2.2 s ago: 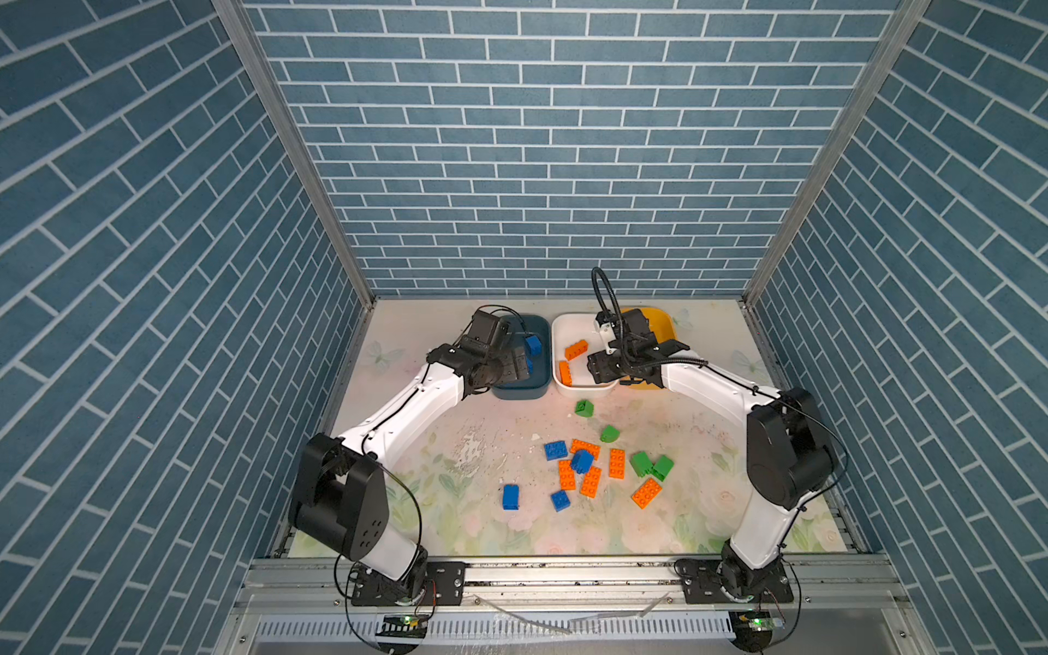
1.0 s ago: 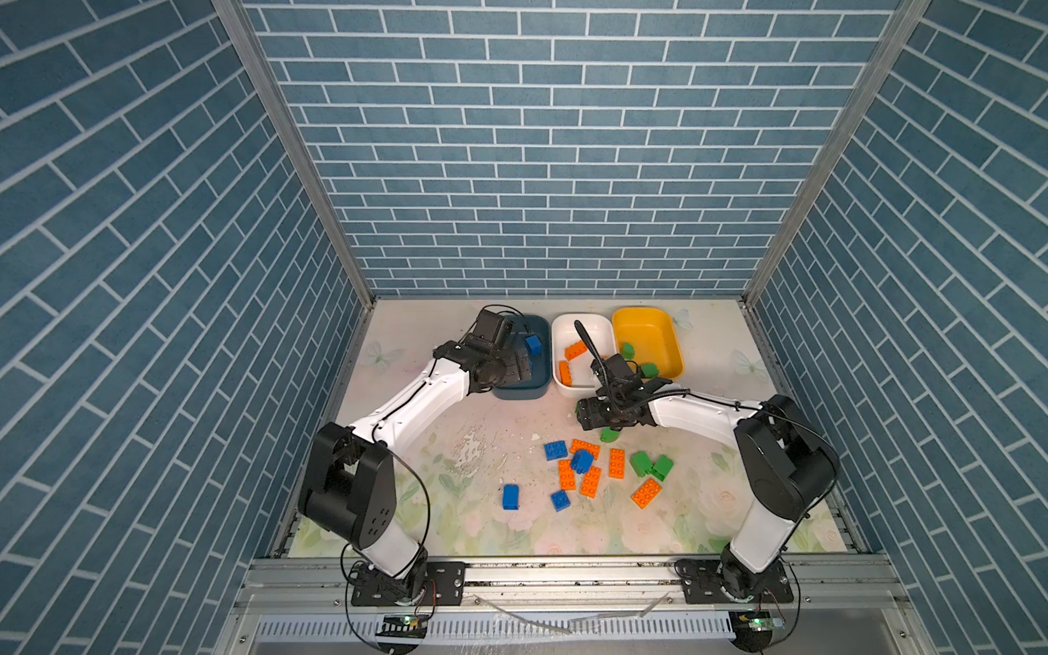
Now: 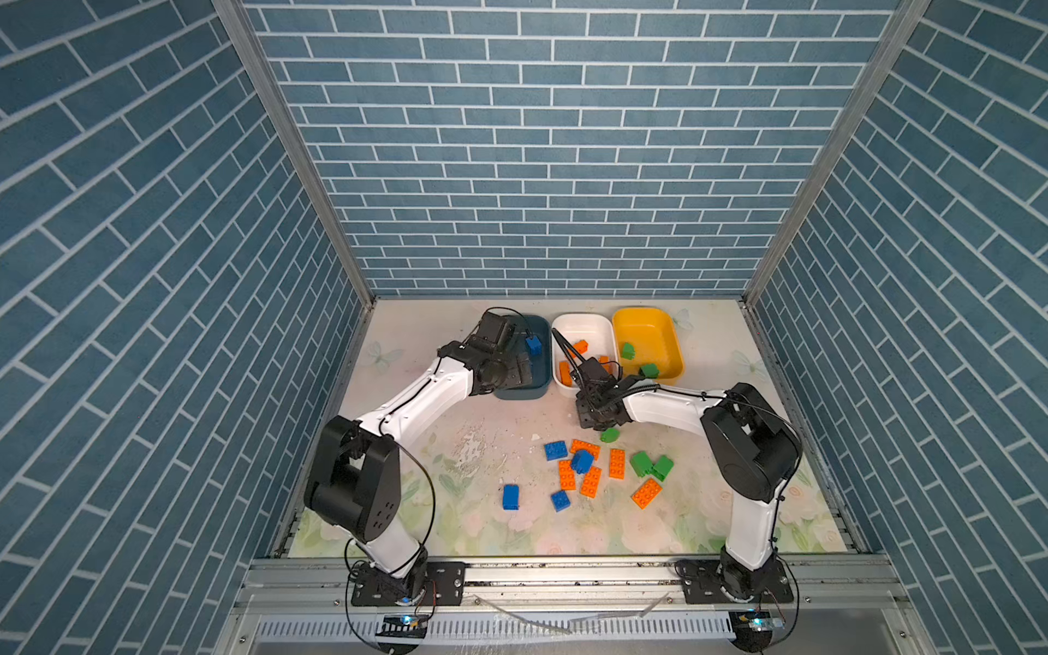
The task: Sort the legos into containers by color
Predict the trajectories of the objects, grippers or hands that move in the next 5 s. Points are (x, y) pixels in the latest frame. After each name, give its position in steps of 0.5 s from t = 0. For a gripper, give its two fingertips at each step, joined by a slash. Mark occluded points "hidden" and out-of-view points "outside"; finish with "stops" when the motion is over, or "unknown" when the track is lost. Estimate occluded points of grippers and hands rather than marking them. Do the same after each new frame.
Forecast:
blue lego brick: (555, 449) (555, 449) (555, 449) (555, 449) hidden hidden hidden hidden hidden hidden (535, 362)
robot's left gripper: (487, 381)/(526, 373) (495, 383)/(535, 378) (500, 394)/(541, 394) (513, 414)/(554, 423) (528, 440)/(561, 460) (549, 444)/(563, 456) (552, 442)/(563, 450) (541, 409)/(554, 414) (505, 366)/(519, 367) (499, 345)/(521, 343) (498, 352)/(536, 348)
robot's right gripper: (584, 415)/(600, 412) (600, 411)/(615, 406) (641, 368)/(657, 368) (646, 345)/(661, 347) (637, 335)/(671, 340) (637, 335)/(672, 342) (638, 334)/(673, 342) (639, 337)/(673, 345) (640, 342)/(675, 350) (633, 363)/(668, 367) (604, 400)/(637, 396)

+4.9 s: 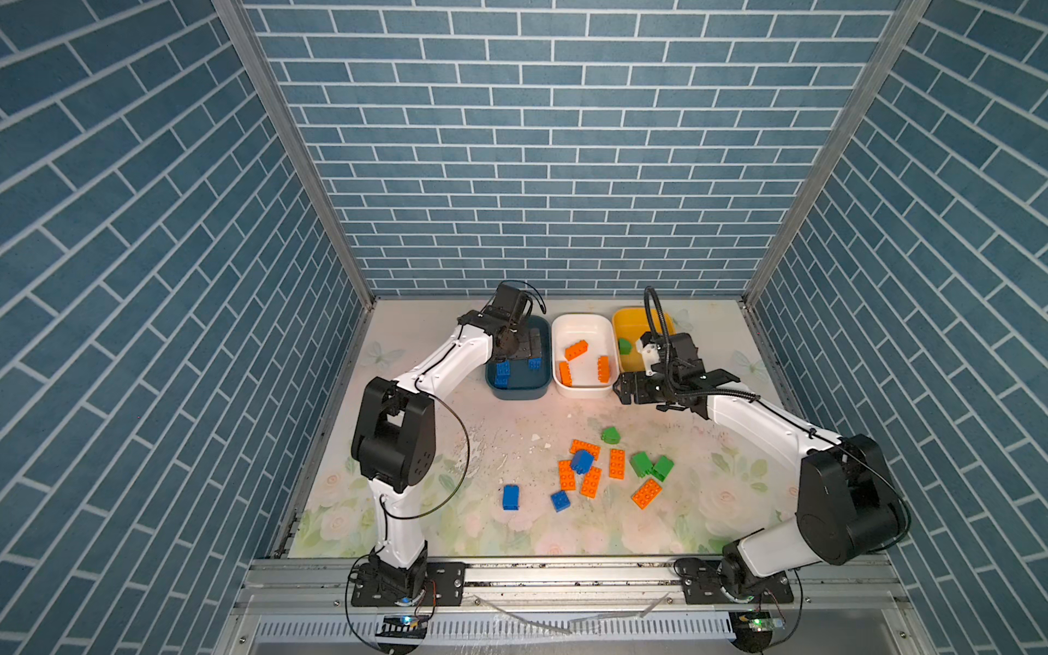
orange lego brick: (585, 447) (585, 447) (587, 446) (592, 444) (594, 444) hidden (596, 444) hidden hidden (576, 357) (573, 358)
robot's left gripper: (496, 352)/(534, 347) (504, 357)/(541, 351) (506, 369)/(542, 360) (505, 371)/(541, 362) (506, 372)/(541, 363) (505, 373)/(541, 364) (505, 375)/(541, 367) (505, 376)/(541, 368) (507, 382)/(544, 376) (507, 400)/(545, 399) (546, 436)/(580, 453)
robot's right gripper: (614, 387)/(647, 385) (590, 428)/(621, 419) (592, 446)/(616, 438) (599, 439)/(612, 434) (593, 435)/(612, 428) (585, 452)/(609, 436) (578, 445)/(609, 437) (586, 446)/(610, 441) (579, 394)/(603, 389) (573, 348)/(603, 343) (608, 389)/(646, 386)

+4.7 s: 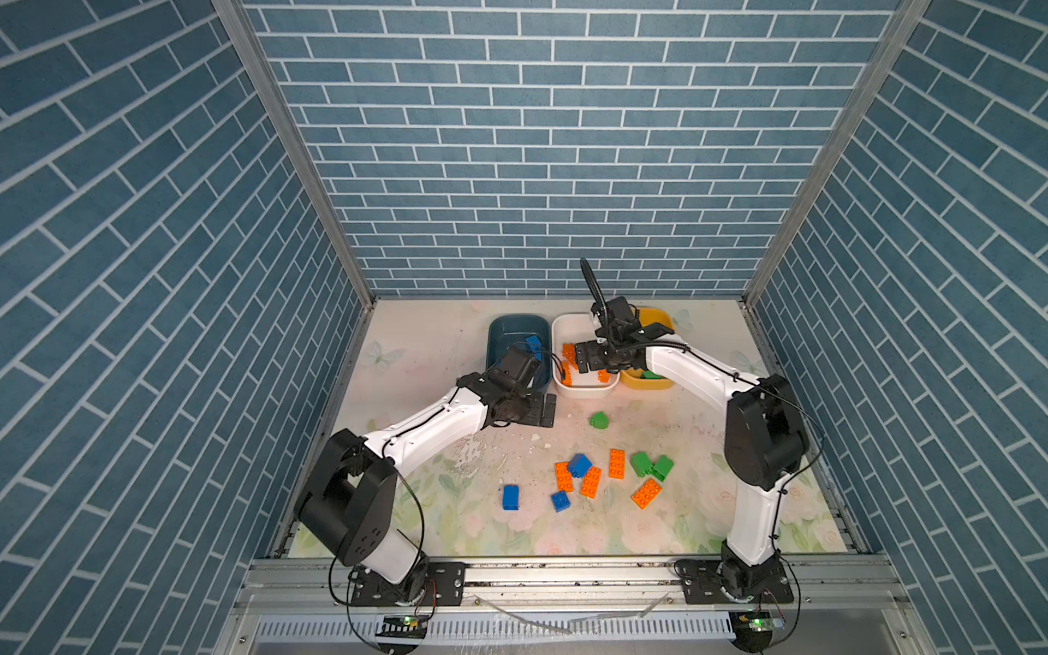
blue lego brick: (578, 465) (578, 465) hidden hidden hidden hidden (518, 347) hidden (518, 344) stops
robot's left gripper: (515, 409)/(554, 413) (563, 449)/(591, 468) (575, 459)/(589, 470) (573, 451)/(587, 461) (546, 398)/(562, 401) (511, 352)/(527, 349) (501, 336)/(530, 329) (492, 356)/(528, 348) (486, 362)/(522, 353) stops
robot's right gripper: (577, 359)/(611, 353) (631, 395)/(671, 398) (636, 395)/(676, 400) (632, 396)/(672, 400) (619, 395)/(657, 392) (611, 417)/(641, 398) (616, 460)/(634, 429) (621, 484)/(627, 448) (616, 483)/(618, 453) (616, 479)/(617, 453) (600, 436)/(610, 412)

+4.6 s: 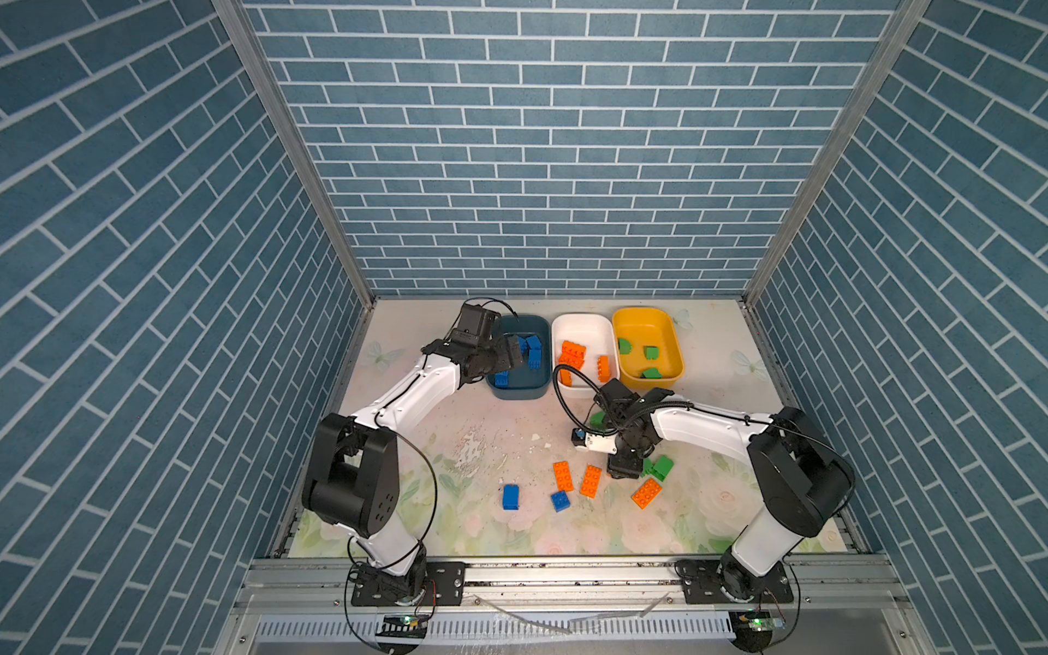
green lego brick: (599, 421) (599, 421) (599, 421) (599, 421) (599, 421) hidden hidden hidden hidden (630, 362) (630, 362)
robot's left gripper: (483, 363)/(520, 353) (478, 365)/(515, 355) (473, 380)/(511, 369) (467, 387)/(505, 376) (469, 390)/(507, 379) (476, 392)/(512, 380) (476, 392)/(512, 380) (479, 395)/(517, 386) (486, 422)/(527, 417) (484, 458)/(526, 455) (496, 484)/(539, 489)
robot's right gripper: (615, 477)/(617, 451) (599, 420)/(611, 398) (594, 380)/(614, 370) (572, 338)/(597, 332) (591, 378)/(623, 368) (590, 426)/(616, 418) (589, 422)/(607, 417) (597, 411)/(608, 406) (635, 374)/(646, 373) (639, 337)/(653, 337) (631, 334)/(659, 334)

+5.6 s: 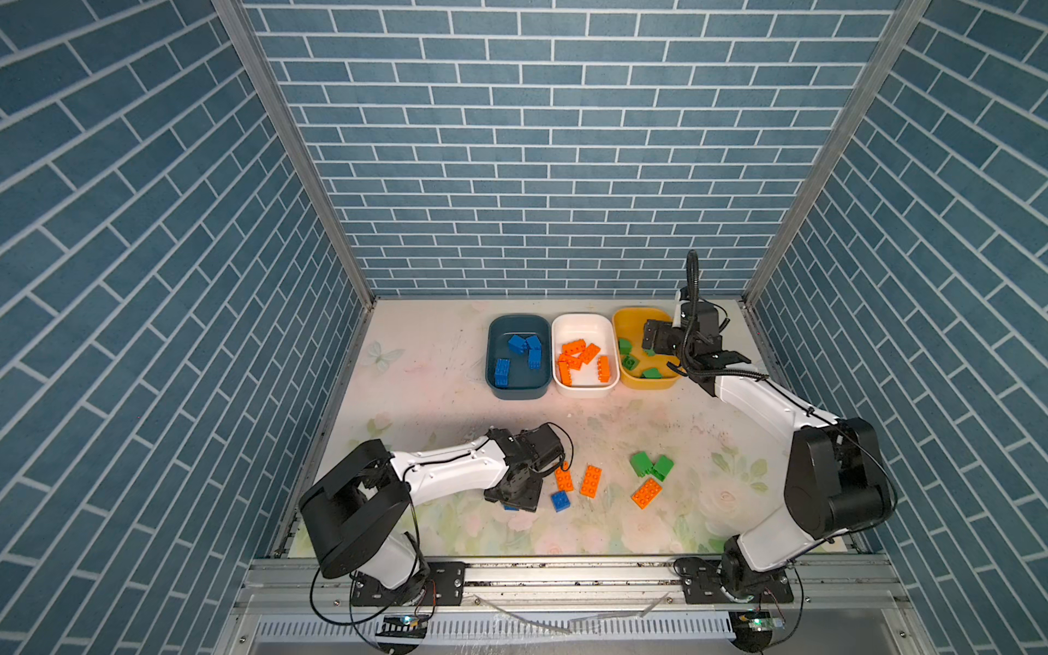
blue lego brick: (511, 496) (511, 496) hidden hidden (518, 360) (514, 360) hidden hidden hidden hidden (514, 360)
orange lego brick: (591, 481) (591, 481) (591, 481) (591, 481) (591, 481) (591, 481) hidden hidden hidden (583, 378) hidden
robot's left gripper: (504, 496)/(529, 503) (509, 492)/(523, 495) (515, 435)/(530, 436) (523, 372)/(537, 371) (519, 340)/(546, 338) (515, 345)/(553, 342) (488, 362)/(526, 352) (484, 365)/(522, 354) (485, 365)/(522, 354) (483, 373)/(520, 362) (478, 388)/(516, 377)
robot's right gripper: (646, 325)/(684, 330) (651, 322)/(689, 329) (638, 339)/(674, 345) (643, 343)/(678, 354) (634, 357)/(668, 364) (586, 436)/(612, 415) (587, 497)/(598, 460) (587, 499)/(592, 472) (591, 486)/(597, 460) (585, 413)/(599, 395) (571, 352)/(591, 341)

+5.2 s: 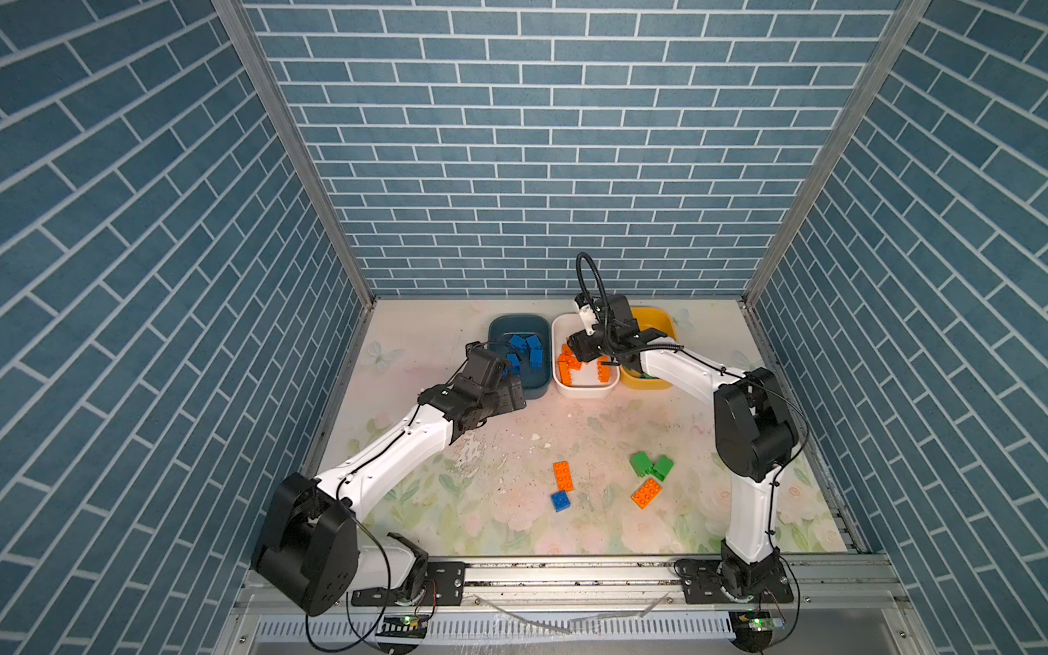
small blue lego brick: (560, 499) (560, 499) hidden hidden hidden (539, 526) (539, 526) hidden (532, 544) (532, 544) hidden
robot's left gripper: (480, 400)/(520, 391) (508, 446)/(550, 452) (543, 485)/(581, 504) (545, 491)/(572, 505) (547, 498)/(563, 505) (538, 476)/(550, 479) (527, 498)/(560, 512) (530, 521)/(553, 531) (534, 529)/(547, 535) (523, 528)/(553, 545) (524, 538)/(539, 550)
robot's right gripper: (568, 342)/(589, 333) (574, 346)/(608, 335) (611, 354)/(650, 350) (620, 359)/(660, 356) (624, 361)/(665, 359) (624, 367)/(665, 364) (625, 374)/(665, 371) (623, 380)/(661, 377) stops

